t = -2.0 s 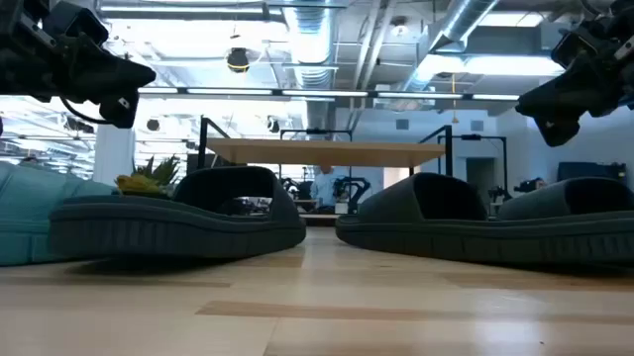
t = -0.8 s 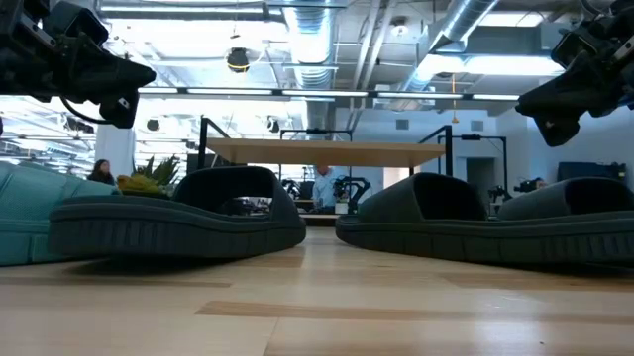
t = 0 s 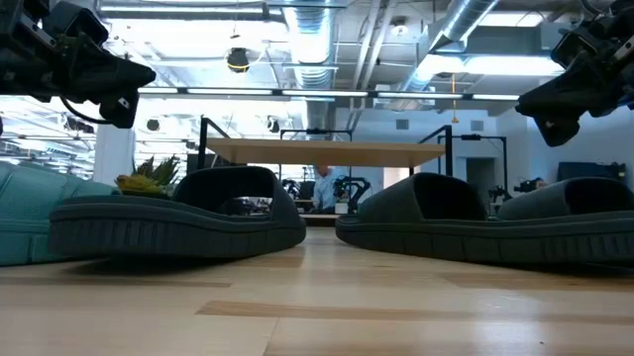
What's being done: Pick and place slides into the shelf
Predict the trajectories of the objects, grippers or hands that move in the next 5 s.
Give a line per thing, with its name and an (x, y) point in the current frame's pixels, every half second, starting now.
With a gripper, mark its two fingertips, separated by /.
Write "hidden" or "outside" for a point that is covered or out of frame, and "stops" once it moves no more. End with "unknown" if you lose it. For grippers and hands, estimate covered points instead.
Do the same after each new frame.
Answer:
robot's left gripper: (155, 79)/(155, 79) (156, 75)/(156, 75) (171, 59)/(171, 59) (171, 58)/(171, 58) (173, 73)/(173, 73) (163, 39)/(163, 39) outside outside (221, 16)/(221, 16) (263, 57)/(261, 54) (289, 52)/(290, 43)
robot's right gripper: (519, 103)/(515, 108) (519, 103)/(515, 108) (519, 103)/(515, 108) (510, 47)/(506, 57) (504, 17)/(501, 27) (506, 16)/(502, 26) outside outside outside outside outside

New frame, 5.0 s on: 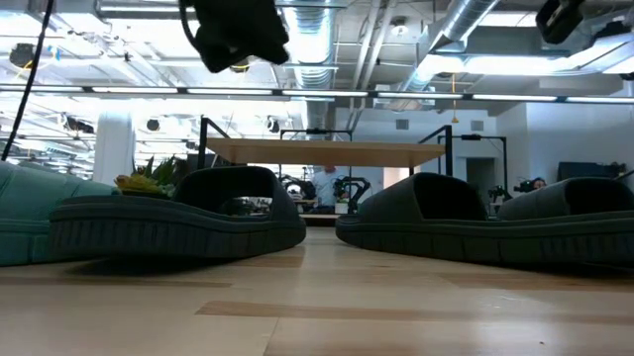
dark slide sandal: (179, 218) (179, 218) (179, 218) (179, 218) (179, 218) (179, 218) (182, 217) (193, 212) (207, 205) (243, 120) (260, 57)
robot's left gripper: (287, 57)/(288, 47) (271, 36)/(271, 31) (253, 47)/(250, 39) (245, 123)/(237, 123) (251, 129)/(242, 135) (243, 144)/(232, 153) (244, 164)/(237, 178) (241, 171)/(238, 178) (247, 171)/(247, 171) (266, 107)/(266, 107) (275, 48)/(275, 48)

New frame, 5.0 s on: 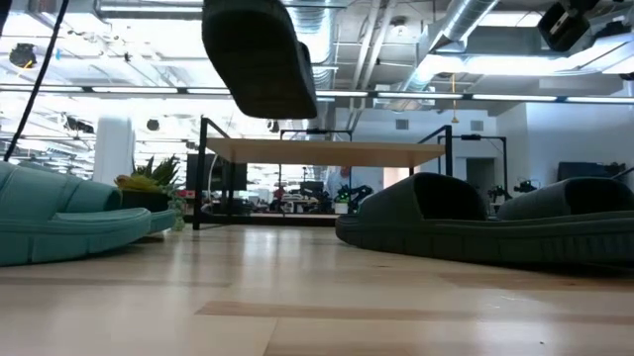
dark slide sandal: (260, 57) (260, 53) (274, 82) (273, 106) (267, 119) (263, 127) (257, 129) (253, 129) stops
robot's left gripper: (275, 48)/(275, 48) (268, 44)/(268, 44) (283, 71)/(283, 71) (279, 99)/(279, 99) (272, 116)/(272, 116) (263, 121)/(263, 121) (256, 122)/(256, 122) stops

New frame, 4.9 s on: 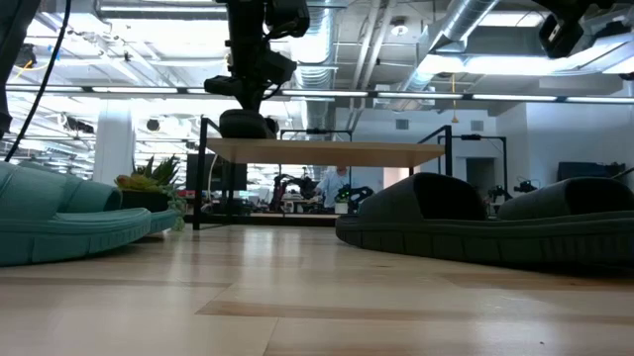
robot's left gripper: (252, 122)/(252, 122) (251, 124)/(249, 125) (250, 123)/(245, 126) (250, 111)/(246, 114) (264, 81)/(262, 84) (267, 6)/(268, 5) outside outside outside outside outside
robot's right gripper: outside outside outside outside outside outside (521, 2)/(506, 23) (490, 24)/(478, 39) (467, 79)/(455, 88) (451, 156)/(441, 153) (455, 168)/(444, 161)

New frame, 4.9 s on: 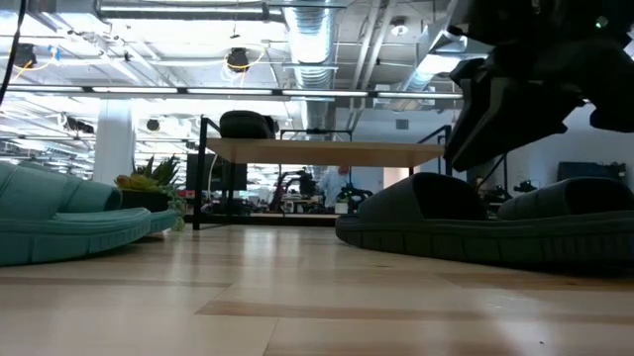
dark slide sandal: (487, 225) (487, 225) (484, 224) (475, 220) (459, 193) (428, 136) (395, 99) (370, 91) (345, 82) (328, 85) (318, 98)
robot's right gripper: (454, 167)/(445, 160) (447, 176)/(435, 167) (432, 181)/(422, 171) (429, 205)/(418, 194) (411, 173)/(410, 172) (384, 132)/(384, 132) (361, 70)/(361, 70) (343, 54)/(343, 54) (336, 67)/(336, 67) (323, 71)/(323, 71) (320, 87)/(320, 87)

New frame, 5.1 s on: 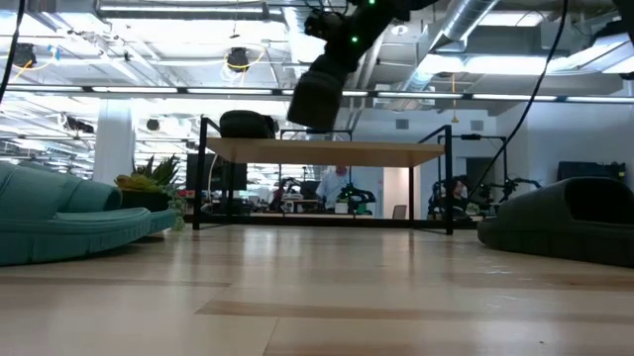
dark slide sandal: (316, 101) (319, 124) (308, 128) (306, 129) (302, 126) (300, 126) (296, 129) stops
robot's right gripper: (314, 89)/(314, 89) (314, 118)/(314, 118) (305, 118)/(305, 118) (301, 122)/(301, 122) (296, 118)/(296, 118) (296, 118)/(296, 118) (291, 119)/(293, 117) (288, 119)/(291, 117) (284, 117)/(287, 115) (280, 114)/(286, 109) (277, 88)/(284, 82)

